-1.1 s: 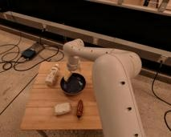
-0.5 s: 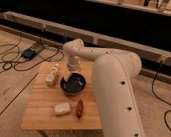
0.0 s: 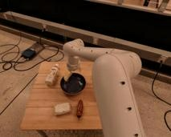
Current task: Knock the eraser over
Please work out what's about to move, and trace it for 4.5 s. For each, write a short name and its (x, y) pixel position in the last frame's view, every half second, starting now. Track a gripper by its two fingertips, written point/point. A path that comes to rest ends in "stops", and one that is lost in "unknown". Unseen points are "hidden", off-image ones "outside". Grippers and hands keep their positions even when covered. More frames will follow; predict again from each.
black eraser with orange label: hidden hidden hidden hidden hidden hidden (102, 75) (102, 75) (102, 84) (103, 87)
robot's right gripper: (66, 82)/(78, 73) (66, 82)/(78, 73) (66, 82)/(78, 73) (67, 81)/(79, 72) (75, 78)/(86, 70) (83, 76)/(94, 68) (88, 75)/(100, 68) (88, 77)/(100, 70) (83, 80)/(96, 73) (83, 80)/(96, 72)

